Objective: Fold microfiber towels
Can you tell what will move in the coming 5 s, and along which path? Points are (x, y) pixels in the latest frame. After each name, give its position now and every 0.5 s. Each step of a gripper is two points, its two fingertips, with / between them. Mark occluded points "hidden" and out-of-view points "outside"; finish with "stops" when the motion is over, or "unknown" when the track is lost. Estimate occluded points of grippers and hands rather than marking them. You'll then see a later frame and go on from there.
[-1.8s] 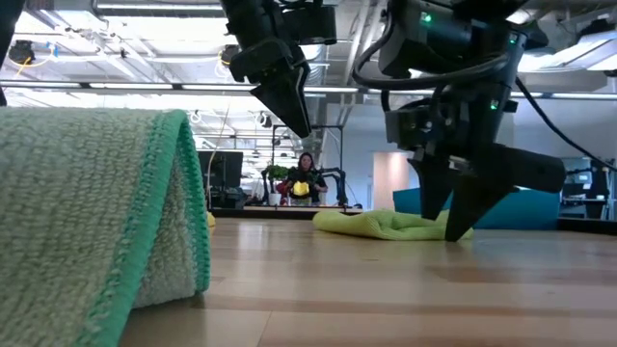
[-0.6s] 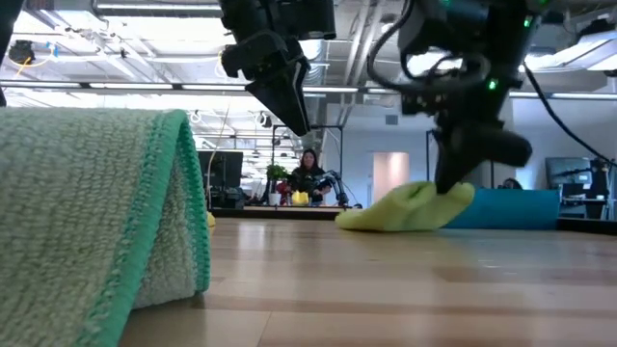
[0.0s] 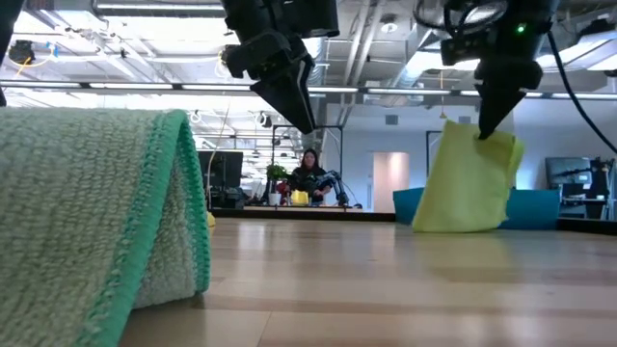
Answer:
lime green microfiber towel: (469, 180) (477, 173) (479, 171) hidden hidden hidden hidden hidden hidden hidden hidden
yellow microfiber towel: (172, 219) (172, 219) (172, 219) (172, 219) (172, 219) (172, 219) (174, 219) (181, 219) (189, 220) (193, 220) (194, 220)
robot's left gripper: (313, 129)/(309, 132) (314, 129)/(310, 131) (315, 128)/(312, 131) (324, 123)/(322, 126) (323, 124)/(322, 127) (311, 131)/(312, 134) (217, 128)/(220, 132) (115, 192)/(119, 200) (148, 223)/(153, 229) (216, 220)/(222, 222) (192, 206)/(197, 212)
robot's right gripper: (481, 138)/(481, 138) (480, 137)/(480, 137) (467, 143)/(467, 142) (464, 163)/(464, 163) (463, 176)/(463, 172) (461, 168)/(462, 153) (424, 125)/(427, 117) (393, 82)/(390, 81) (383, 70)/(382, 71) stops

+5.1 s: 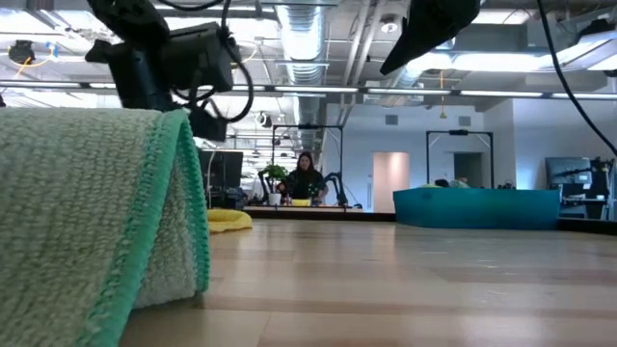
yellow microfiber towel: (194, 220) (205, 221) (242, 222) (264, 223) (267, 223) (267, 223) (267, 223) (267, 223) (267, 222) (274, 216) (287, 204)
robot's left gripper: (180, 214)/(185, 220) (193, 224)/(199, 229) (265, 234)/(271, 236) (306, 207)/(310, 209) (240, 163)/(243, 166) (199, 146)/(204, 150) (191, 145)/(197, 148) (191, 145)/(198, 148) (190, 145)/(197, 148) (182, 147)/(189, 151) (177, 157)/(183, 163)
robot's right gripper: (385, 71)/(383, 73) (384, 71)/(383, 73) (384, 71)/(383, 73) (387, 73)/(385, 74) (366, 104)/(361, 106) (317, 176)/(325, 174) (317, 204)/(325, 202) (320, 213)/(328, 213) (320, 227)/(326, 226) (325, 208)/(326, 208) (326, 152)/(326, 152)

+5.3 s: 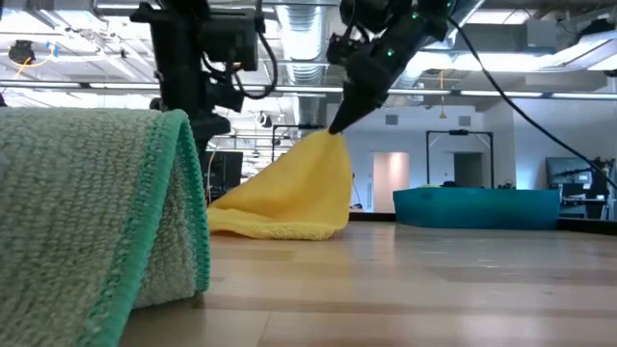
yellow microfiber towel: (292, 197) (302, 195) (302, 195) (310, 192) (325, 185) (326, 185) (326, 184) (324, 183) (321, 176) (311, 156) (302, 162)
robot's left gripper: (192, 169)/(197, 174) (242, 174)/(243, 179) (262, 173)/(261, 178) (244, 195)/(242, 200) (237, 194)/(236, 201) (239, 201)/(238, 204) (243, 198)/(243, 201) (239, 199)/(239, 199) (255, 155)/(255, 155) (261, 96)/(261, 96) (236, 117)/(236, 117)
robot's right gripper: (332, 133)/(332, 133) (335, 129)/(335, 129) (337, 130)/(337, 130) (338, 126)/(338, 126) (340, 105)/(340, 105) (340, 105)/(340, 105) (338, 103)/(338, 103) (338, 103)/(338, 103) (344, 99)/(344, 99) (354, 85)/(355, 85) (362, 108)/(362, 108)

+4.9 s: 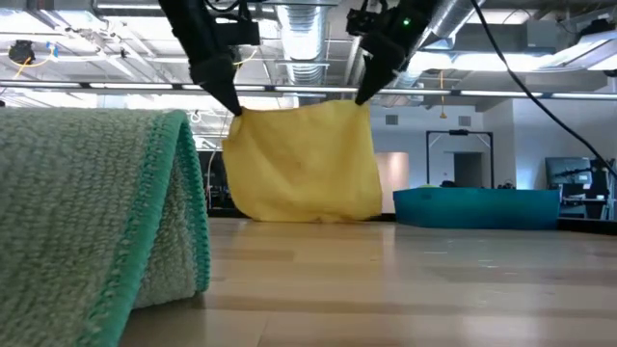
yellow microfiber towel: (304, 162) (297, 164) (290, 167) (284, 172) (280, 187) (276, 203) (278, 212) (283, 220) stops
robot's left gripper: (240, 115)/(240, 115) (227, 110)/(227, 110) (190, 97)/(190, 97) (179, 99)/(179, 99) (196, 159)/(196, 159) (206, 174)/(206, 174) (210, 174)/(211, 176) (210, 162)/(214, 166) (167, 183)/(161, 188) (177, 205)/(170, 214) (179, 221)/(175, 230)
robot's right gripper: (359, 103)/(359, 103) (376, 127)/(376, 127) (397, 134)/(397, 134) (393, 147)/(393, 147) (374, 160)/(374, 160) (368, 198)/(368, 198) (367, 205)/(368, 204) (358, 184)/(364, 180) (355, 142)/(359, 142) (357, 134)/(357, 135) (355, 136)/(357, 137)

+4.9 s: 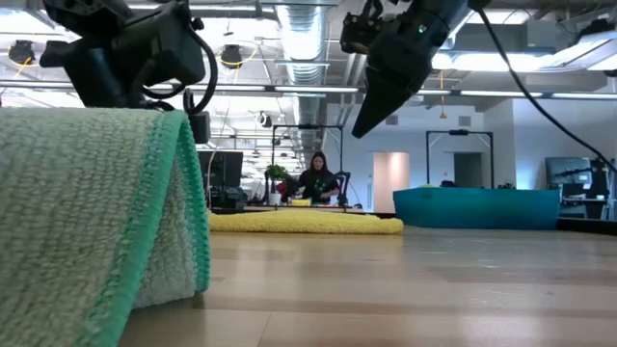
yellow microfiber towel: (284, 223) (284, 223) (300, 217) (318, 210) (333, 210) (374, 206) (388, 209) (375, 213) (356, 216) (351, 216) (347, 220)
robot's left gripper: (179, 220)/(174, 229) (179, 225)/(178, 227) (237, 186)/(237, 187) (294, 166)/(294, 166) (340, 169)/(340, 169) (379, 165)/(379, 165) (375, 167)/(375, 167) (336, 187)/(336, 187) (266, 206)/(266, 206) (256, 203)/(256, 203) (245, 210)/(245, 210)
robot's right gripper: (356, 136)/(357, 136) (358, 151)/(361, 151) (371, 188)/(376, 188) (379, 199)/(384, 198) (386, 192)/(391, 191) (404, 164)/(407, 164) (425, 209)/(426, 205) (421, 236)/(422, 231) (413, 235)/(413, 231) stops

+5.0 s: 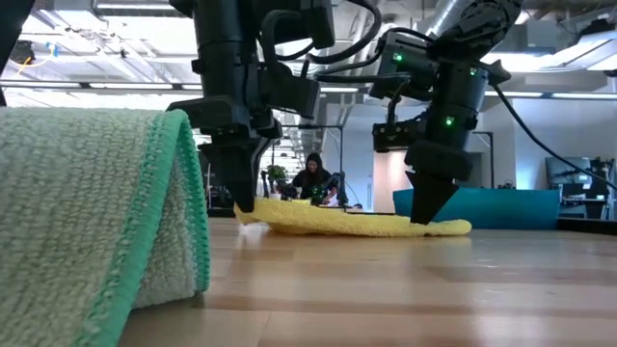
yellow microfiber towel: (347, 220) (352, 213) (357, 207) (362, 205) (363, 206) (361, 208) (361, 208) (366, 205) (367, 205) stops
robot's left gripper: (245, 210)/(245, 210) (318, 184)/(318, 184) (361, 168)/(361, 168) (362, 165)/(362, 165) (361, 163)/(361, 163) (355, 169)/(355, 169) (357, 170)/(357, 170) (369, 163)/(369, 163) (373, 153)/(373, 153) (365, 155)/(364, 157) (331, 168)/(325, 173)
robot's right gripper: (414, 235)/(414, 232) (412, 234)/(413, 231) (409, 233)/(410, 230) (401, 199)/(403, 196) (391, 160)/(392, 160) (382, 174)/(383, 173) (380, 174)/(380, 173) (388, 179)/(384, 177) (383, 178)/(381, 176) (384, 178)/(384, 178) (390, 178)/(390, 178)

